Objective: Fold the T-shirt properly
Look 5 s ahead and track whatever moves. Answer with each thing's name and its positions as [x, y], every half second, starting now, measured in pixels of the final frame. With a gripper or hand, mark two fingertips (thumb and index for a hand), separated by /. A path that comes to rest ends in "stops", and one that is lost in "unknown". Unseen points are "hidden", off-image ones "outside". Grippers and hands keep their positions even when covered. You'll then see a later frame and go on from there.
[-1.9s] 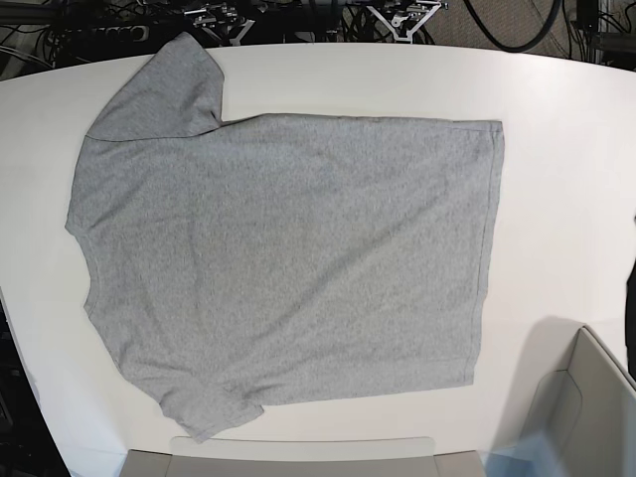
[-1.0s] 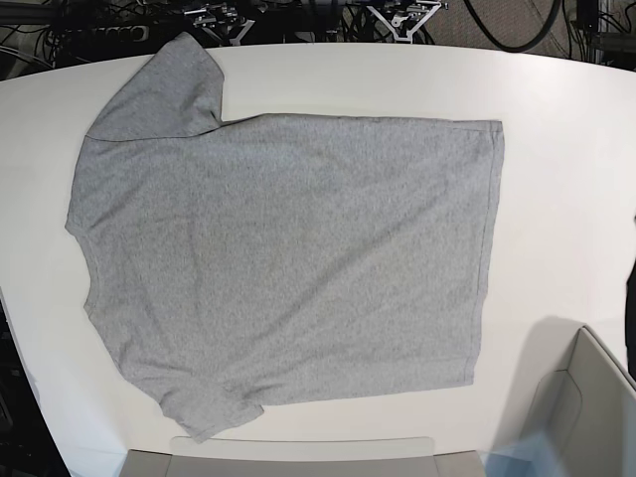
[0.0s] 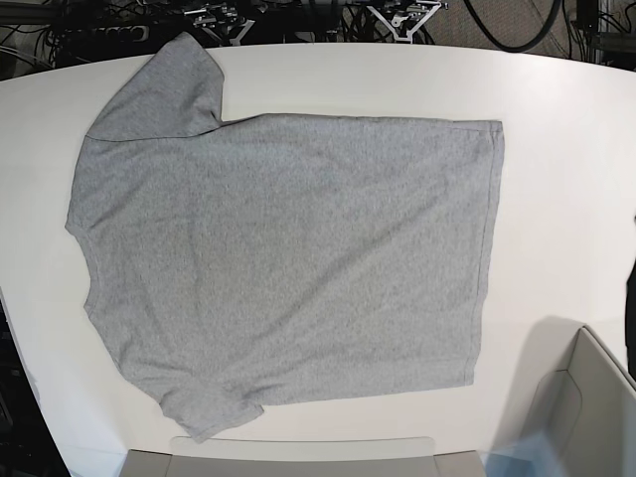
human hand: outside outside outside outside outside [100, 53]/[101, 63] [128, 58]/[127, 73] [151, 51]/[147, 71] outside outside outside

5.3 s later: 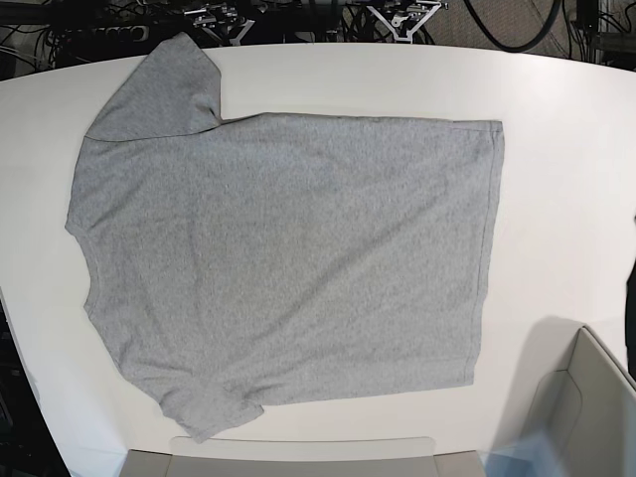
robot's left gripper: [387, 4]/[387, 4] [387, 4]/[386, 4] [387, 4]/[386, 4] [387, 4]/[387, 4] [387, 4]/[386, 4] [387, 4]/[386, 4] [387, 4]/[386, 4] outside outside outside [479, 5]/[476, 5]
robot's right gripper: [237, 21]/[237, 21] [237, 21]/[237, 21] [237, 21]/[237, 21] [237, 21]/[237, 21] [237, 21]/[237, 21] [237, 21]/[237, 21] [237, 21]/[237, 21] [209, 19]/[209, 19] outside outside outside

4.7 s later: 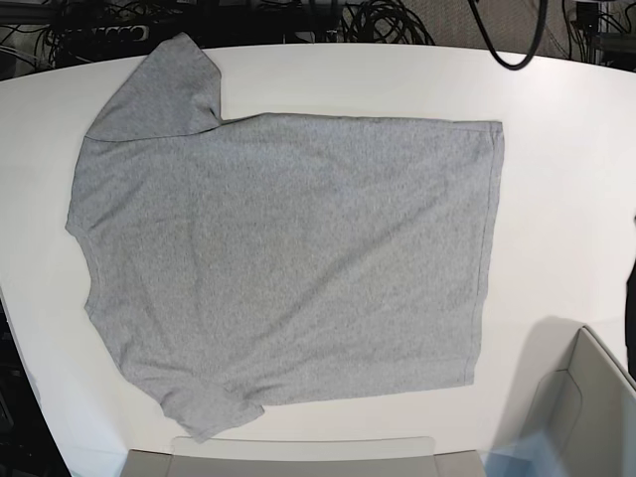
robot's left gripper: outside [482, 19]/[478, 19] [480, 37]/[476, 37] [479, 37]/[475, 37] [477, 43]/[474, 43] [484, 55]/[480, 55] [496, 88]/[484, 88] [493, 105]/[479, 108] [505, 119]/[492, 122] [512, 123]/[500, 127] [505, 124]/[493, 126]
robot's right gripper: outside outside [108, 28]/[94, 26] [120, 76]/[108, 70] [122, 76]/[112, 69] [134, 92]/[124, 85] [138, 79]/[128, 72] stops

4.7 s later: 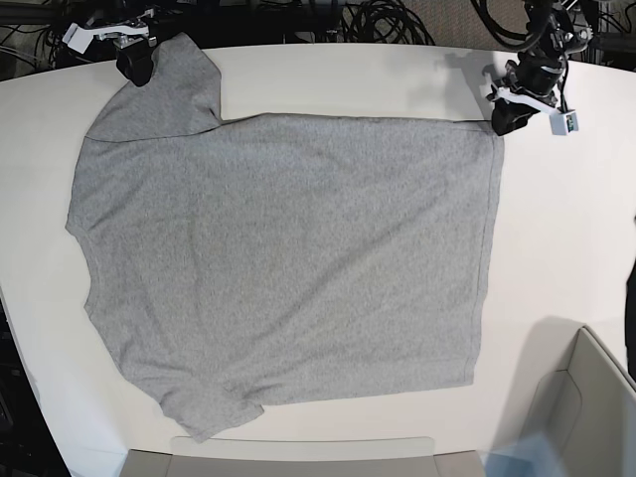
grey T-shirt: [273, 248] [273, 248] [273, 248] [273, 248] [274, 245] [285, 225] [294, 216] [297, 223] [297, 237] [296, 252] [297, 260]
robot's left gripper: [506, 124]/[493, 126] [493, 126]/[481, 128] [487, 141]/[475, 144] [485, 140]/[476, 142] [482, 137]/[481, 137] [506, 112]/[505, 112] [524, 96]/[522, 97] [532, 126]/[531, 126] [532, 130]/[530, 130] [526, 159]/[525, 160] [518, 191]/[516, 192]
robot's right gripper: [139, 78]/[131, 71] [140, 78]/[131, 70] [149, 83]/[141, 76] [150, 84]/[142, 76] [170, 84]/[170, 84] [141, 65]/[141, 64] [133, 77]/[132, 77] [131, 111]/[130, 111] [106, 133]/[106, 133] [111, 204]/[110, 204] [111, 244]/[111, 244]

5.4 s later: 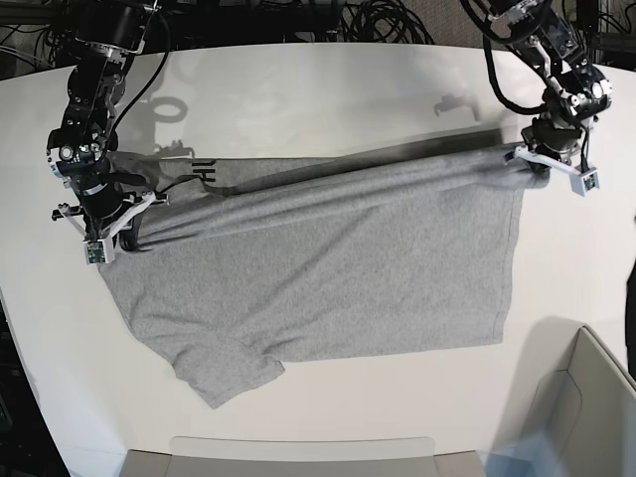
robot's left gripper: [535, 158]/[534, 158] [507, 191]/[505, 191] [500, 218]/[499, 218] [487, 224]/[485, 225] [496, 231]/[485, 234] [497, 231]/[486, 234] [500, 219]/[488, 222] [502, 219]/[486, 223] [513, 231]/[497, 235] [513, 209]/[497, 212] [513, 202]/[497, 205]
robot's right gripper: [121, 245]/[120, 245] [123, 250]/[122, 250] [124, 263]/[123, 263] [117, 250]/[116, 250] [117, 241]/[109, 240] [122, 231]/[107, 229] [102, 213]/[87, 209] [103, 207]/[87, 204] [103, 210]/[87, 206] [84, 219]/[69, 214] [87, 190]/[72, 184]

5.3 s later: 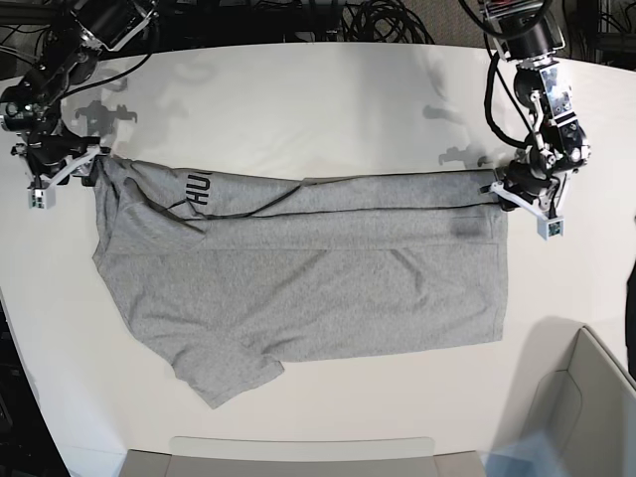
grey T-shirt: [293, 269] [293, 269] [293, 269] [293, 269] [293, 269] [289, 251] [285, 232] [285, 216] [301, 205] [317, 195] [330, 187]
robot's left gripper: [512, 198]/[496, 200] [511, 196]/[494, 198] [511, 198]/[495, 201] [514, 203]/[496, 207] [506, 201]/[488, 203] [478, 196]/[475, 196] [487, 179]/[485, 179] [515, 130]/[513, 129] [544, 108]/[542, 108] [553, 108]/[541, 107] [559, 104]/[545, 101]
robot's right gripper: [83, 181]/[61, 178] [85, 178]/[64, 172] [93, 182]/[73, 176] [100, 189]/[80, 183] [101, 189]/[81, 184] [115, 191]/[112, 191] [84, 164]/[82, 164] [97, 129]/[95, 130] [128, 129]/[126, 129] [133, 123]/[127, 125] [124, 104]/[106, 109]

